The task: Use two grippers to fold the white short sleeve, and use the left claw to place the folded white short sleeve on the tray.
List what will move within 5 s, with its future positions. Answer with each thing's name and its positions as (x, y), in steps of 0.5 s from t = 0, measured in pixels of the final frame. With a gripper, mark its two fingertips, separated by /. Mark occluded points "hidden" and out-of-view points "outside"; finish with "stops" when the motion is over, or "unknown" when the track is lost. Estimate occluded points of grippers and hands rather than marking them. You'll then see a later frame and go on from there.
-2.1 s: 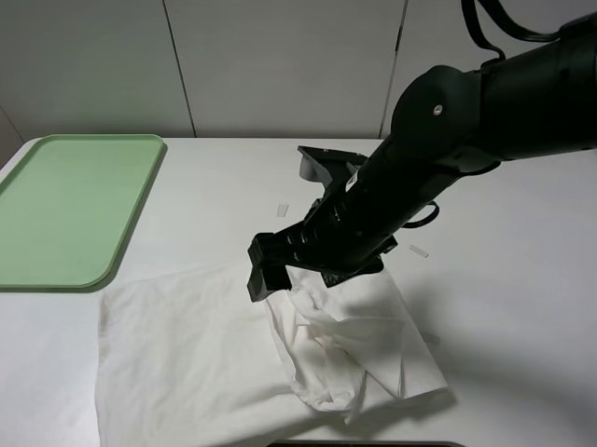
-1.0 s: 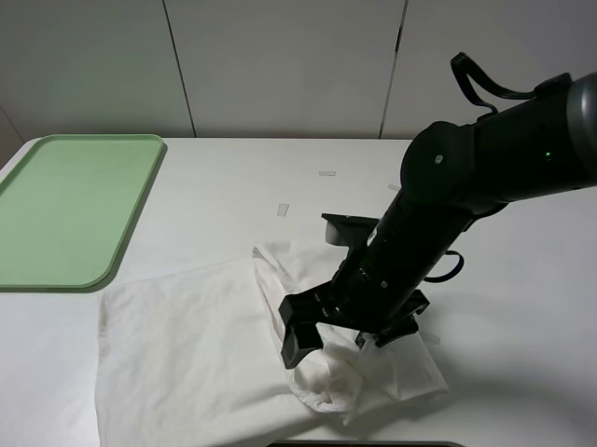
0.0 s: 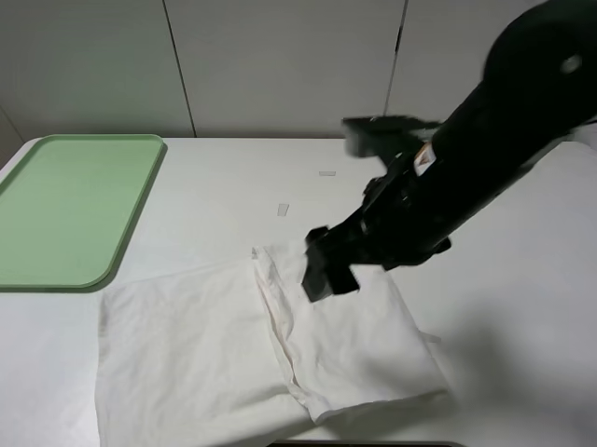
right gripper: (312, 299)/(341, 291) (525, 160)/(542, 167) outside outside outside outside outside outside outside outside outside

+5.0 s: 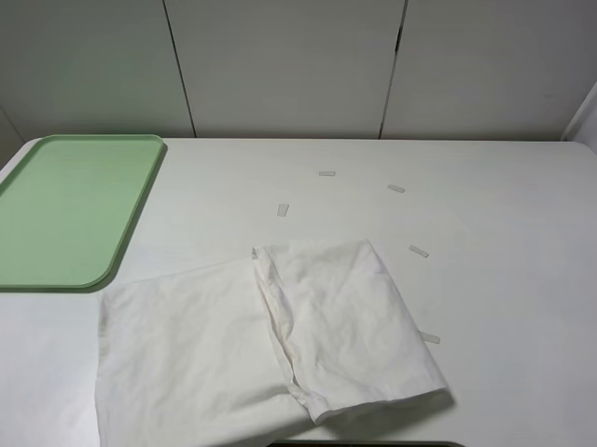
left gripper: outside outside outside outside outside outside outside (26, 264)/(3, 288) (139, 234)/(88, 260) (186, 221)/(145, 252) (229, 234)/(191, 264)

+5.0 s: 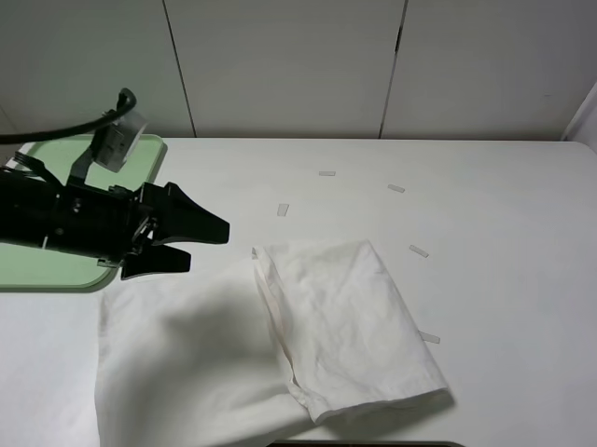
white short-sleeve shirt: (258, 343) (258, 343) (258, 343) (258, 343) (258, 343) (258, 343) (258, 343) (258, 343) (259, 343) (264, 338) (261, 327)
left gripper: (228, 233)/(189, 263) (246, 247)/(207, 279) (164, 309)/(101, 327) (155, 318)/(92, 334) (146, 327)/(83, 341) (147, 347)/(86, 364) (153, 370)/(94, 389) (149, 367)/(91, 385) (156, 346)/(102, 361) (140, 311)/(126, 315) (161, 276)/(150, 279)

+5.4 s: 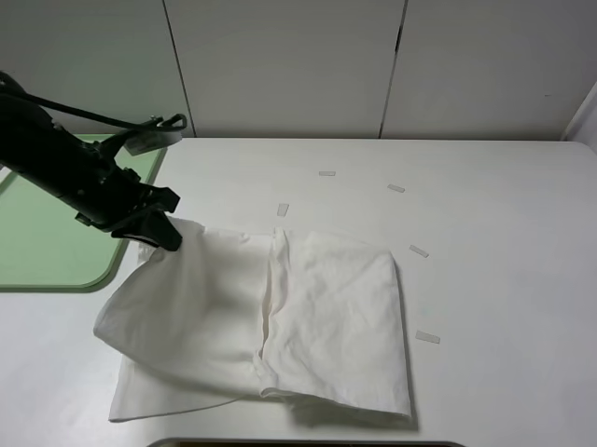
left gripper: (178, 244)/(171, 248) (175, 254)/(167, 258) (170, 270)/(152, 274) (162, 295)/(119, 299) (163, 309)/(103, 314) (178, 308)/(112, 311) (179, 315)/(111, 317) (177, 322)/(110, 323) (174, 323)/(114, 324) (166, 315)/(128, 318) (156, 305)/(145, 310)

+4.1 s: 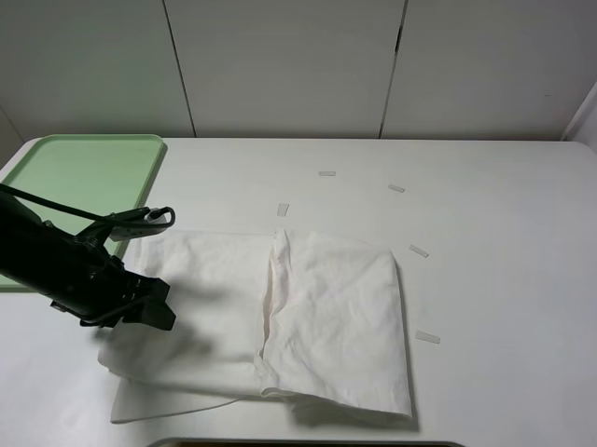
white short-sleeve shirt: (257, 321) (257, 318) (259, 315) (276, 307) (293, 299) (311, 296) (332, 307) (353, 317) (352, 322) stops
left gripper: (173, 323)/(116, 324) (163, 313)/(132, 316) (159, 302)/(151, 306) (205, 277)/(197, 282) (251, 252)/(243, 257) (301, 246)/(290, 250) (361, 286)/(338, 288) (420, 324)/(385, 324) (417, 296)/(383, 283) (353, 248)/(332, 203) (310, 266)/(296, 224)

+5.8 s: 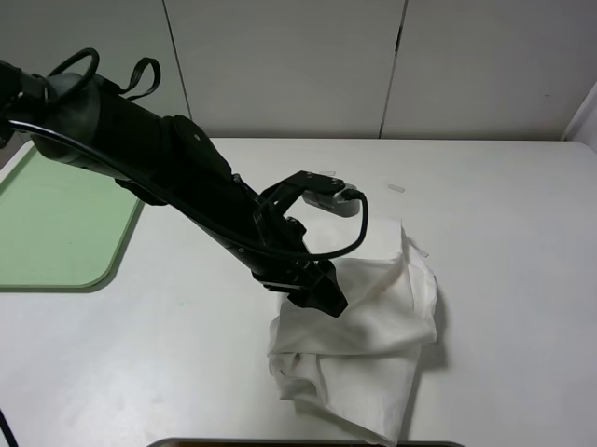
white short-sleeve shirt: (353, 323) (374, 337) (380, 342) stops
left gripper: (342, 310)/(329, 270) (382, 353)/(366, 303) (463, 366)/(431, 297) (453, 352)/(425, 286) (408, 332)/(392, 280) (384, 314)/(375, 269) (382, 311)/(373, 267) (395, 351)/(384, 301) (435, 391)/(410, 323) (416, 367)/(387, 301) (370, 312)/(341, 256)

